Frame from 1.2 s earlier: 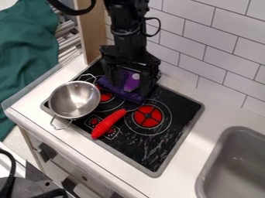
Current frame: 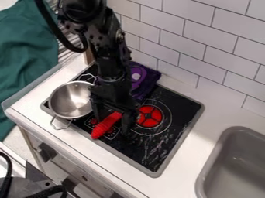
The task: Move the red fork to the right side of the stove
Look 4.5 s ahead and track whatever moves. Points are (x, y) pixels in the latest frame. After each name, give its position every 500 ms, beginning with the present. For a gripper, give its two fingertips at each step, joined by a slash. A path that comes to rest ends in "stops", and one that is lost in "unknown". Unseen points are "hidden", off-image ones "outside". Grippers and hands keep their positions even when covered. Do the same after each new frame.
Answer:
red-handled fork: (117, 117) (116, 117) (115, 116) (119, 115) (138, 111) (169, 110) (175, 121) (178, 121) (180, 120) (179, 122)
black robot gripper: (99, 120)/(125, 134) (102, 119)/(125, 131) (105, 116)/(122, 124) (112, 112)/(125, 118) (131, 108)/(145, 114) (161, 111)/(175, 118) (167, 122)/(181, 129) (170, 122)/(183, 129) stops

